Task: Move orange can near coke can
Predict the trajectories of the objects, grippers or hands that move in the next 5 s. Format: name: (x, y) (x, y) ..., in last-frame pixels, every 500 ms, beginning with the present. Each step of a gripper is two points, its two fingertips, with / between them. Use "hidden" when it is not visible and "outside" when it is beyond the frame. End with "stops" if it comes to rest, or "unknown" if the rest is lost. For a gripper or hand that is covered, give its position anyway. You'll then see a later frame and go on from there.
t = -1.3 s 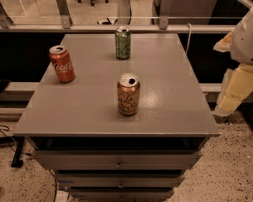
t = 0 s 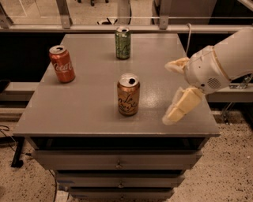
orange LaCroix can: (128, 95) (128, 95) (128, 95) (128, 95) (124, 89) (117, 79) (111, 70) (88, 64) (73, 65) (76, 65) (79, 65)
robot gripper: (165, 122)/(166, 66) (135, 115)/(140, 62) (116, 114)/(123, 63) (112, 109)/(120, 66) (106, 97)/(114, 63) (100, 83)/(107, 55) (94, 69)/(100, 48) (70, 63)/(75, 42) (55, 66)/(60, 43) (59, 66)/(64, 45) (63, 66)/(67, 46)

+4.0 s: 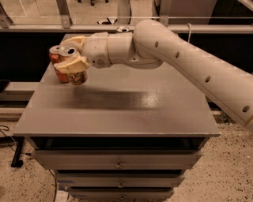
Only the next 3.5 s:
orange LaCroix can: (73, 65) (76, 65) (79, 65) stops
robot gripper: (55, 66)/(60, 43) (59, 66)/(64, 45) (63, 66)/(67, 46) (66, 67)/(71, 46) (69, 73)/(75, 43) (78, 78)/(84, 40) (97, 80)/(103, 40) (110, 82)/(116, 39)

